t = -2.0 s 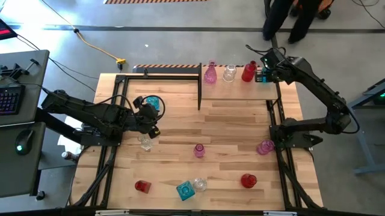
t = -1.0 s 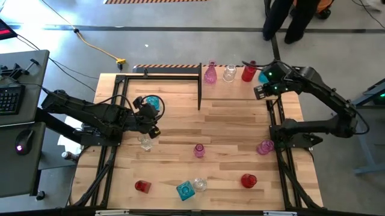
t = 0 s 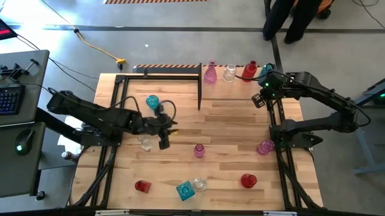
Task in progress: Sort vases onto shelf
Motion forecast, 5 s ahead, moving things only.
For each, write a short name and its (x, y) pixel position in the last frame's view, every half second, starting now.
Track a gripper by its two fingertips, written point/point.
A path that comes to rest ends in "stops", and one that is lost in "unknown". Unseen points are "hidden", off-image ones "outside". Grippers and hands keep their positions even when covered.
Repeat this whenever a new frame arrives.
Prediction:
robot's left gripper: (178, 125)/(179, 130) (189, 131)/(190, 136) (196, 129)/(197, 135) (197, 137)/(197, 141) (198, 139)/(198, 144) (198, 142)/(199, 147) (198, 144)/(198, 149) (199, 144)/(200, 148) stops

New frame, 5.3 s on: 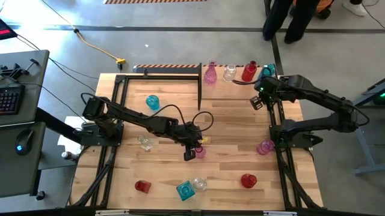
small pink glass vase: (200, 152) (201, 151) (203, 149) (205, 147) (209, 143) (212, 140) (214, 139) stops
robot's left gripper: (200, 146)/(200, 147) (201, 146)/(201, 146) (203, 145)/(203, 145) (205, 143)/(205, 143) (207, 138)/(207, 139) (211, 135)/(211, 135) stops
robot's right gripper: (261, 96)/(262, 95) (259, 101)/(259, 100) (256, 106)/(257, 105) (248, 111)/(253, 106) (238, 118)/(243, 111) (228, 130)/(230, 121) (221, 136)/(222, 127) (218, 141)/(217, 131) (211, 144)/(211, 134) (210, 144)/(210, 134) (210, 140)/(210, 137)

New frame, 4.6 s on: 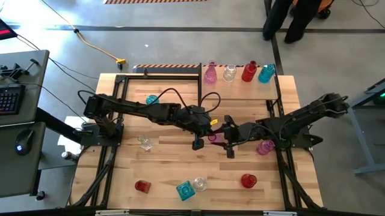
small pink glass vase: (215, 139) (215, 139) (215, 137) (215, 135) (215, 133) (214, 118) (214, 100) (215, 85) (213, 83) (209, 83) (209, 84)
robot's left gripper: (214, 134)/(214, 134) (213, 134)/(213, 134) (214, 132)/(214, 135) (212, 131)/(212, 135) (205, 127)/(205, 131) (198, 130)/(198, 134) (194, 133)/(194, 137) (193, 133)/(192, 136) stops
robot's right gripper: (210, 143)/(210, 134) (210, 140)/(210, 137) (210, 140)/(210, 136) (210, 140)/(210, 136) (210, 134)/(210, 130) (208, 117)/(209, 114) (209, 100)/(210, 96) (213, 83)/(215, 80) (210, 80)/(212, 77) (206, 81)/(208, 78) (206, 81)/(208, 79)

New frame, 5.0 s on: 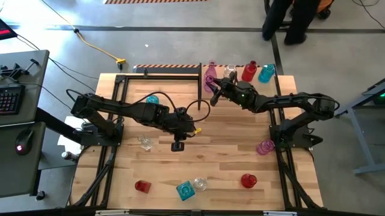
small pink glass vase: (209, 84) (210, 83) (210, 83) (211, 83) (208, 80) (204, 78) (202, 76) (204, 81) (208, 84) (210, 85) (211, 84)
robot's right gripper: (206, 81)/(208, 79) (207, 80)/(209, 78) (207, 81)/(209, 78) (208, 78)/(210, 76) (206, 77)/(208, 75) (198, 71)/(201, 69) (198, 74)/(200, 71) (201, 78)/(203, 76) (203, 80)/(206, 78) (207, 82)/(209, 80) (209, 81)/(211, 79)

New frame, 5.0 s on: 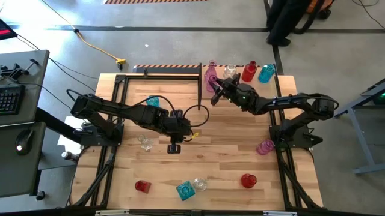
robot's left gripper: (186, 134)/(186, 138) (186, 134)/(186, 138) (186, 134)/(185, 138) (186, 134)/(185, 138) (186, 134)/(185, 138) (186, 134)/(185, 138) (186, 134)/(185, 138) (185, 134)/(185, 138) (182, 134)/(182, 137) (179, 131)/(179, 135) (170, 129)/(170, 132)
robot's right gripper: (209, 81)/(211, 79) (209, 81)/(211, 78) (208, 81)/(211, 78) (208, 81)/(211, 78) (207, 81)/(212, 76) (205, 77)/(210, 73) (206, 76)/(211, 71) (209, 73)/(214, 68) (220, 82)/(224, 77) (223, 100)/(225, 95) (221, 126)/(221, 120)

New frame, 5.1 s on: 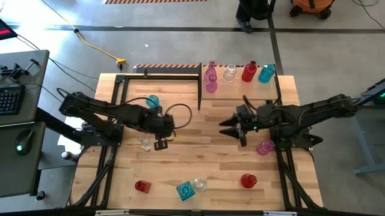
robot's left gripper: (167, 127)/(168, 131) (157, 121)/(158, 125) stops
robot's right gripper: (219, 131)/(219, 125) (210, 148)/(210, 142) (205, 166)/(205, 160) (205, 183)/(204, 176) (203, 187)/(200, 179) (201, 188)/(199, 180) (201, 189)/(198, 181) (201, 189)/(198, 181) (199, 192)/(196, 184) stops

